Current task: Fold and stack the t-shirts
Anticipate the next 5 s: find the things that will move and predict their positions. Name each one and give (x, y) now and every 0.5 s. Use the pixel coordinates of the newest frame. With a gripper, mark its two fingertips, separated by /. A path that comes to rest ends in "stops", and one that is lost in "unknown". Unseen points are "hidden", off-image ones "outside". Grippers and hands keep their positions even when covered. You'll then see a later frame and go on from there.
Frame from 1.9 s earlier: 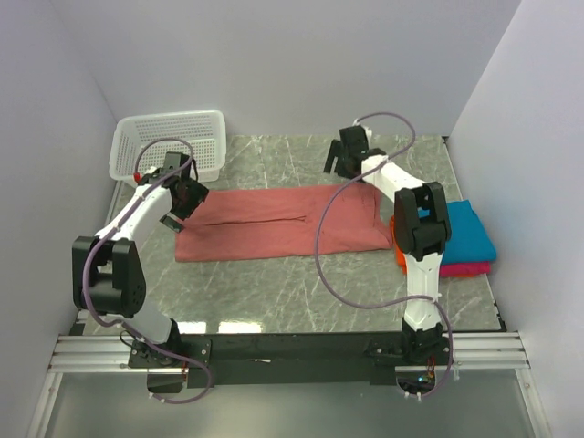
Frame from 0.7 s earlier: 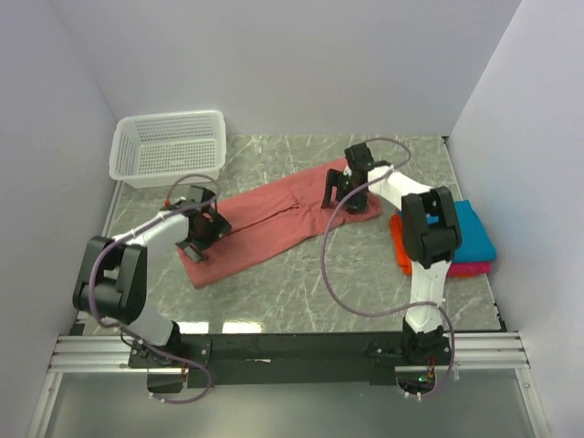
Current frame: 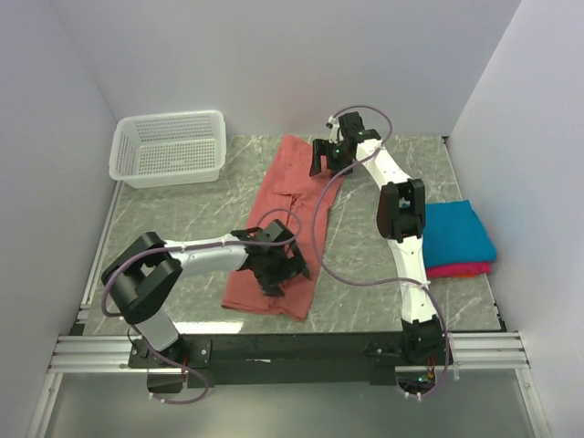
salmon red t-shirt: (286, 228) (291, 232) (292, 232) (293, 232) (293, 232) (292, 232) (291, 234) (295, 218) (296, 208) (296, 203) (297, 201)
robot's left gripper: (283, 294)/(309, 279) (298, 292)/(328, 283) (228, 283)/(256, 267) (232, 314)/(239, 310) (242, 314)/(242, 314) (241, 314)/(241, 314) (236, 314)/(236, 314) (245, 270)/(245, 270) (256, 229)/(256, 229) (258, 213)/(258, 213) (262, 205)/(262, 205)
robot's right gripper: (309, 176)/(330, 177) (309, 166)/(331, 168) (333, 140)/(361, 142) (341, 229)/(367, 234) (307, 309)/(332, 300) (310, 327)/(324, 320) (312, 323)/(312, 323) (318, 293)/(318, 293) (323, 256)/(323, 256) (325, 235)/(325, 235) (328, 227)/(328, 227)

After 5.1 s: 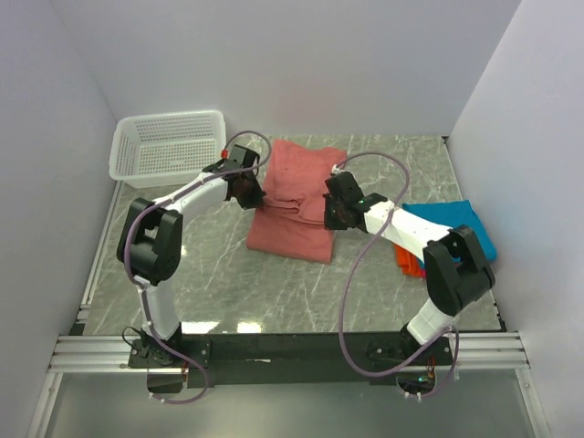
salmon red t-shirt: (297, 201) (297, 201) (297, 201) (297, 201) (297, 201) (297, 201) (297, 201) (297, 203) (294, 228) (295, 217) (295, 208)
robot's left gripper: (263, 204)/(263, 204) (260, 202)/(269, 198) (241, 208)/(266, 195) (220, 239)/(246, 223) (219, 243)/(244, 227) (238, 245)/(254, 235) (251, 243)/(251, 243) (251, 243)/(251, 243) (237, 274)/(237, 274) (239, 226)/(239, 226) (247, 186)/(247, 186)
robot's right gripper: (328, 225)/(328, 225) (326, 216)/(332, 216) (320, 212)/(344, 215) (281, 233)/(305, 230) (282, 191)/(307, 192) (309, 206)/(334, 209) (321, 250)/(342, 255) (321, 256)/(326, 257) (320, 293)/(320, 293) (329, 255)/(329, 255) (338, 225)/(338, 225)

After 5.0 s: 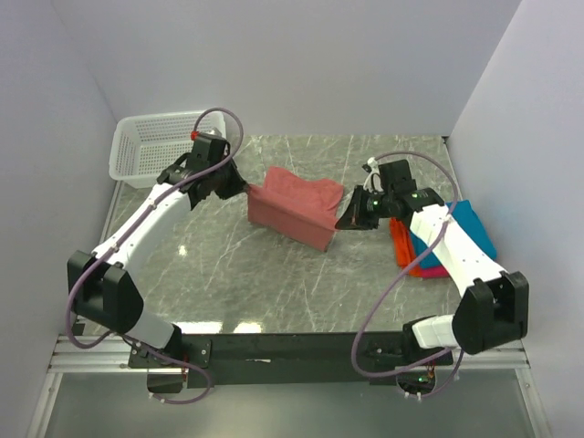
salmon red t-shirt: (295, 208) (295, 204) (297, 202) (297, 202) (297, 202) (301, 202) (322, 206) (351, 222) (396, 235) (421, 226) (443, 220)
robot's left gripper: (247, 187)/(247, 187) (254, 168)/(254, 168) (253, 164)/(269, 156) (243, 174)/(267, 162) (230, 193)/(255, 179) (227, 201)/(251, 186) (223, 199)/(248, 185) stops
robot's right gripper: (337, 226)/(337, 226) (338, 205)/(338, 205) (338, 183)/(345, 188) (333, 190)/(353, 201) (327, 206)/(341, 213) (325, 210)/(328, 211) (343, 205)/(343, 205) (383, 215)/(383, 215) (429, 214)/(429, 214) (446, 196)/(446, 196) (483, 189)/(483, 189)

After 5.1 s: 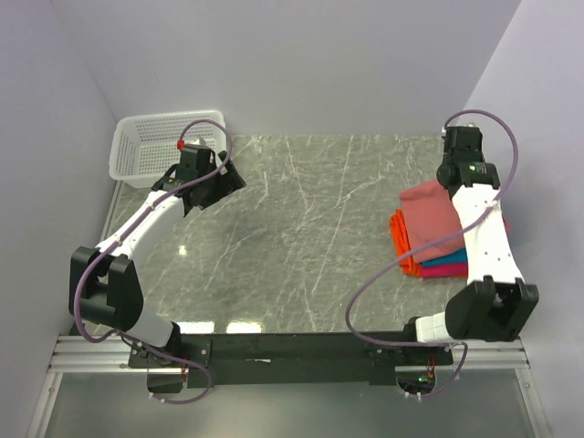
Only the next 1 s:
robot's left gripper: (219, 198)/(244, 184) (216, 199)/(242, 184) (206, 197)/(231, 178)
robot's right gripper: (486, 191)/(486, 191) (474, 198)/(507, 192) (434, 165)/(469, 175)

